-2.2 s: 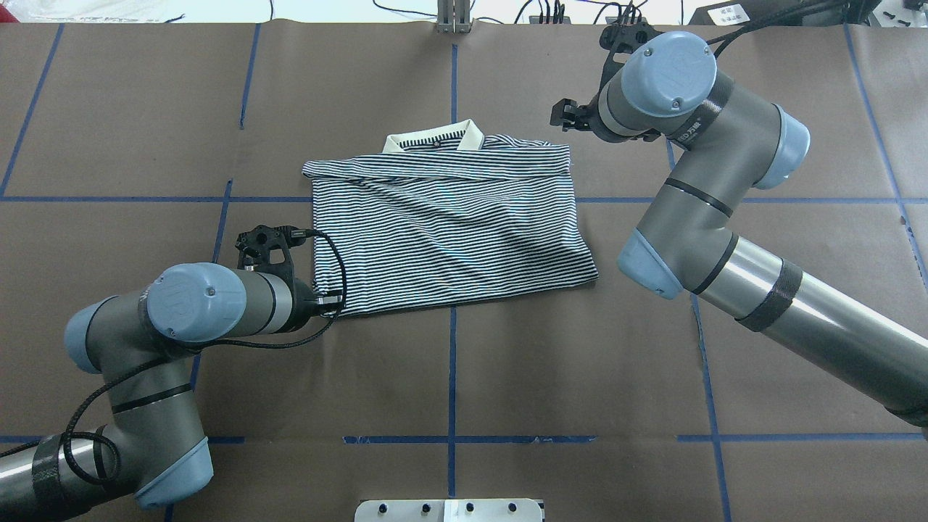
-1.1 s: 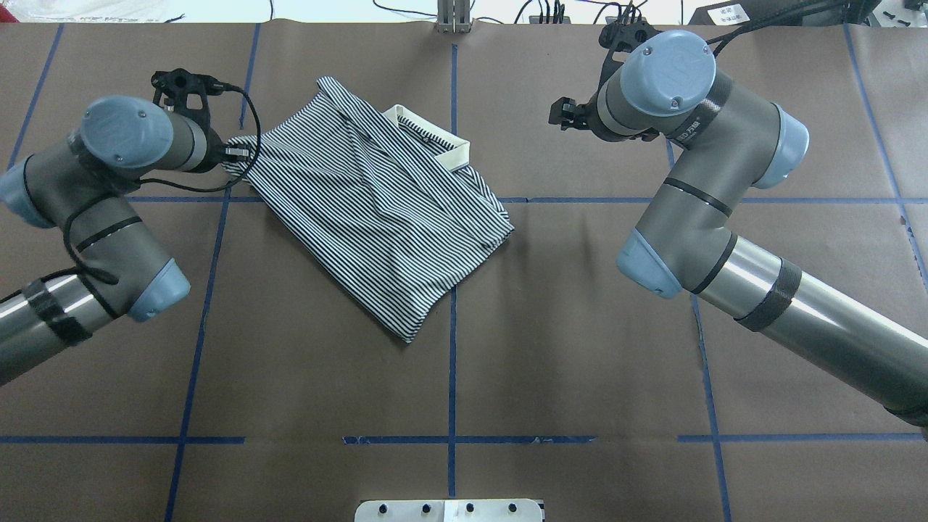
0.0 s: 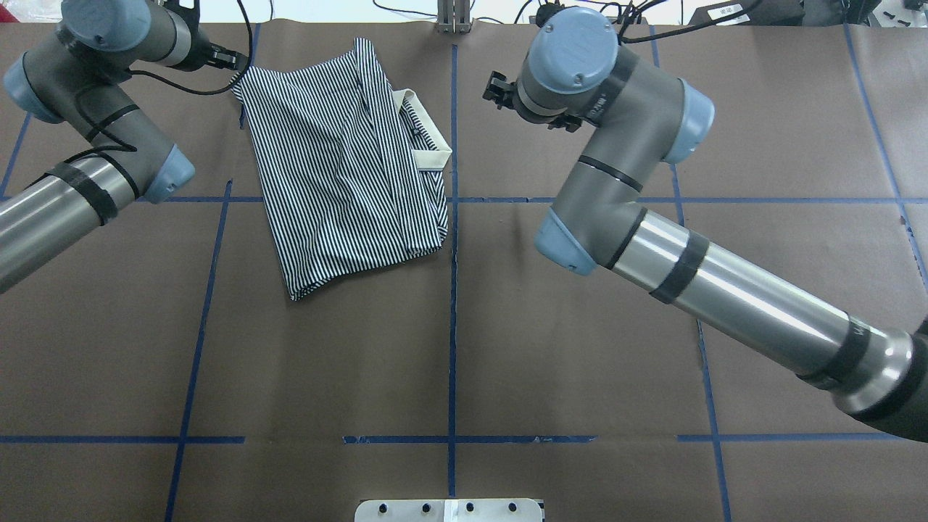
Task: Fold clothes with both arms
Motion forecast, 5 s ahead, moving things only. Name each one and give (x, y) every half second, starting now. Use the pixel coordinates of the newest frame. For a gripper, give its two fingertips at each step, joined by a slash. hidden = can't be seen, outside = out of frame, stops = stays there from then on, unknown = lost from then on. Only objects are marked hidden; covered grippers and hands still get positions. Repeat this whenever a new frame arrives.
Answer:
striped shirt with cream collar: (344, 170) (344, 170) (344, 170) (344, 170) (344, 170) (344, 170) (344, 170) (372, 190) (416, 221) (436, 234) (439, 236)
robot's left gripper: (207, 56)/(240, 66) (187, 56)/(235, 72) stops
robot's right gripper: (502, 105)/(549, 123) (435, 105)/(467, 121) (419, 126)/(453, 142) (423, 132)/(457, 148) (421, 137)/(455, 152) (421, 140)/(452, 155) (430, 144)/(432, 145) (448, 168)/(449, 169) (516, 229)/(518, 230) (537, 245)/(552, 250) (498, 284)/(556, 285)

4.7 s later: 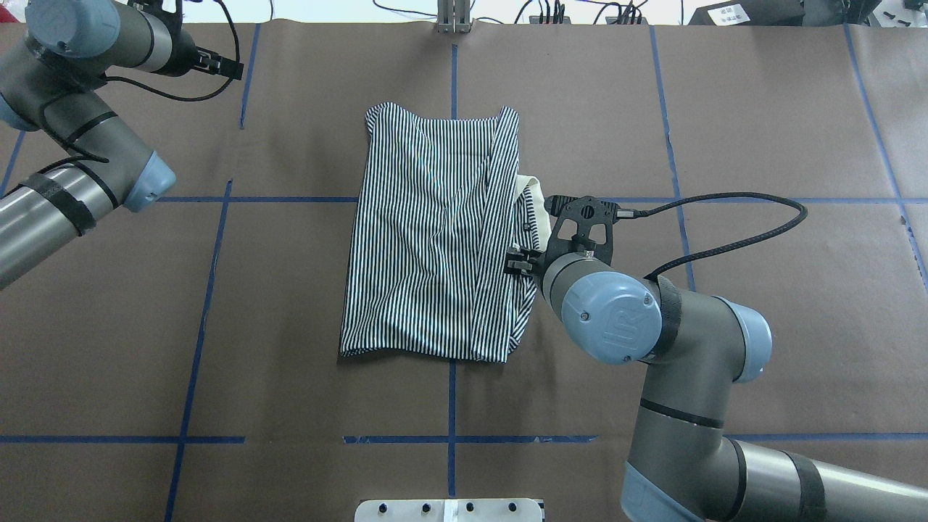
robot's right gripper: (523, 254)/(559, 259) (482, 312)/(538, 303) (464, 327)/(507, 309) (463, 351)/(498, 333) (470, 356)/(497, 342) (474, 353)/(491, 343) stops

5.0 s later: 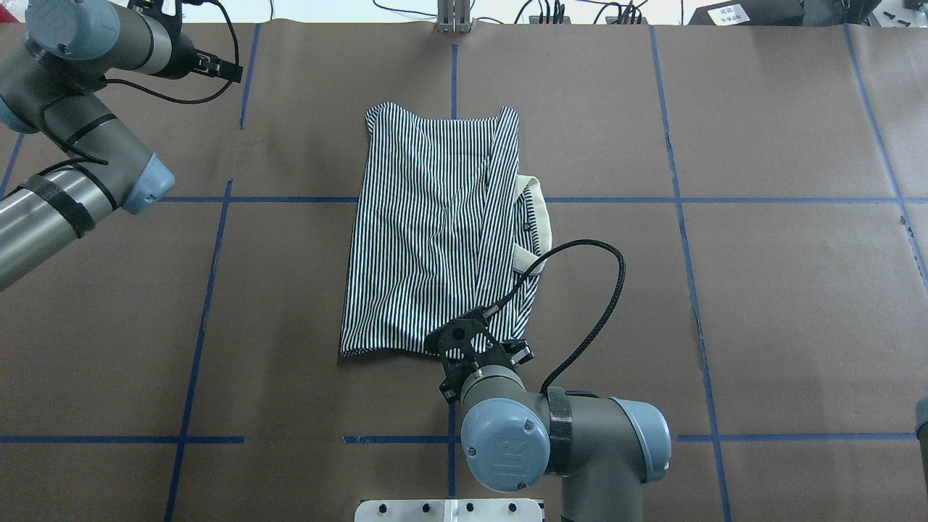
robot's right gripper: (473, 357)/(489, 349) (479, 353)/(479, 352) (494, 346)/(494, 346) (548, 354)/(548, 354) (536, 374)/(555, 369) (525, 349)/(579, 332) (526, 368)/(570, 351) (537, 368)/(554, 361) (537, 356)/(558, 346) (526, 352)/(548, 341) (537, 344)/(537, 344)

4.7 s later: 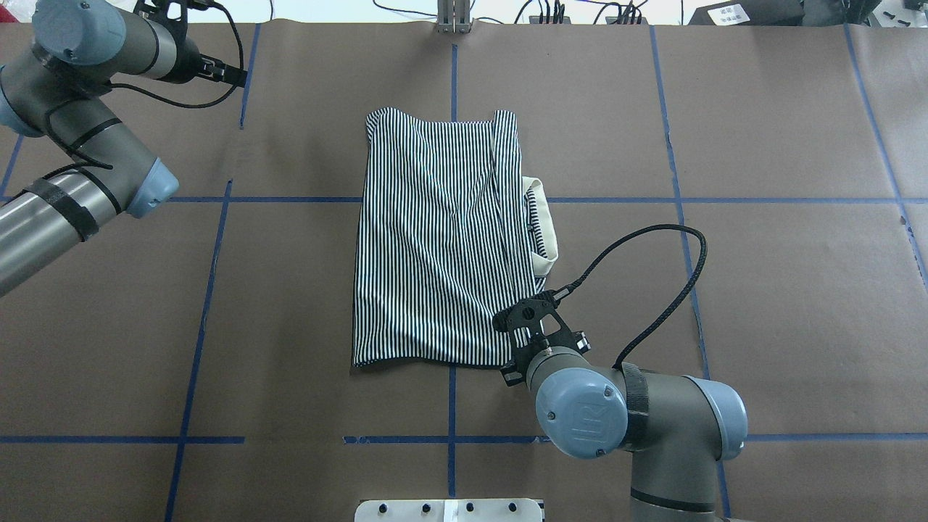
robot's right gripper: (531, 348)/(540, 344) (545, 342)/(545, 342) (571, 347)/(571, 347) (566, 356)/(577, 354) (537, 320)/(582, 308) (516, 301)/(568, 284) (523, 311)/(573, 292) (531, 315)/(580, 295) (544, 307)/(592, 284) (571, 295)/(619, 272) (567, 285)/(616, 262)

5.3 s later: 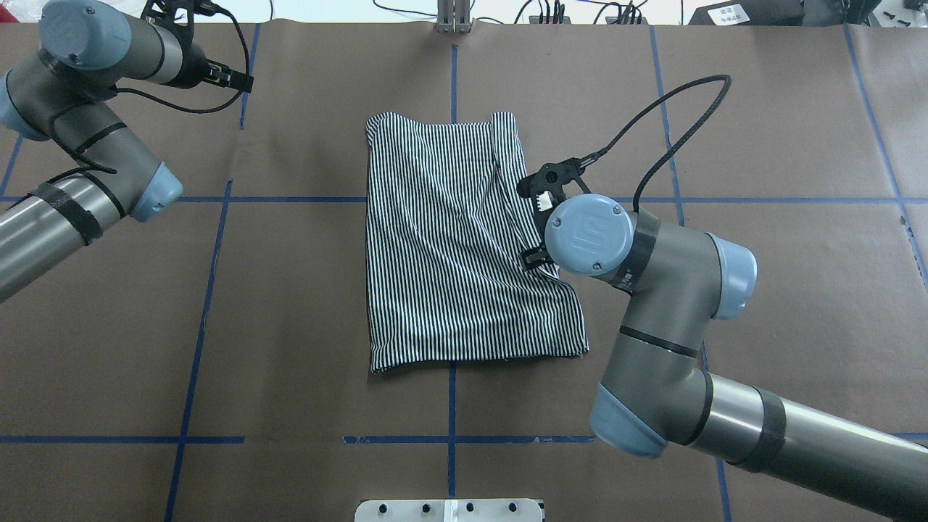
striped shirt with cream collar: (463, 245) (463, 245) (463, 245) (463, 245) (463, 245) (473, 242) (490, 239) (502, 238) stops
robot's right gripper: (542, 256)/(593, 235) (506, 222)/(556, 202) (512, 230)/(561, 211) (515, 237)/(563, 218) (527, 236)/(574, 216) (553, 218)/(600, 197) (591, 201)/(639, 179) (580, 179)/(631, 159) (544, 152)/(595, 136) (526, 143)/(576, 129) (526, 146)/(574, 132)

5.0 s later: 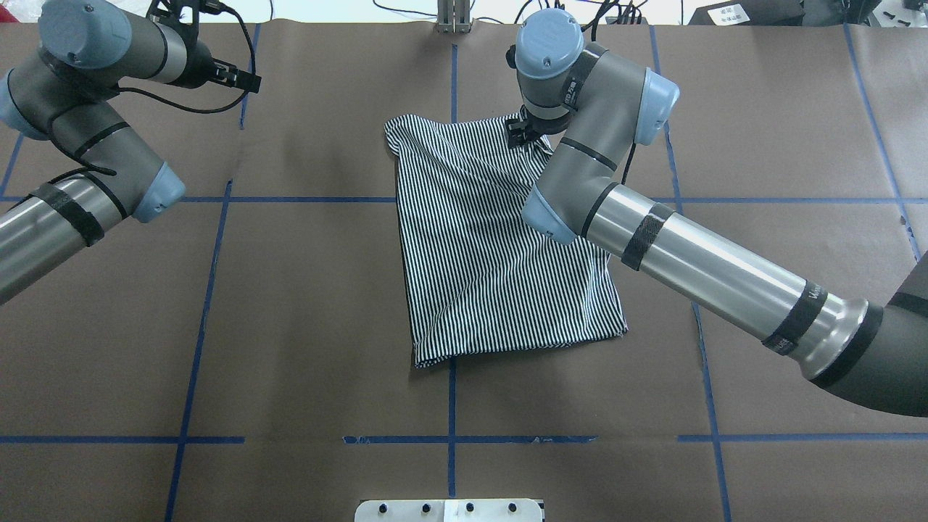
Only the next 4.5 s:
robot's left gripper: (212, 68)/(258, 84) (213, 67)/(258, 84) (213, 67)/(259, 84) (216, 64)/(261, 81) (248, 83)/(294, 95) (304, 165)/(352, 162) (371, 271)/(417, 253) (409, 335)/(434, 319) (413, 357)/(435, 342) (416, 360)/(438, 346)
robot's right gripper: (527, 147)/(574, 133) (534, 152)/(581, 136) (548, 146)/(594, 128) (594, 131)/(640, 110) (585, 111)/(635, 96) (604, 128)/(656, 128) (636, 149)/(681, 173) (645, 154)/(688, 181) stops

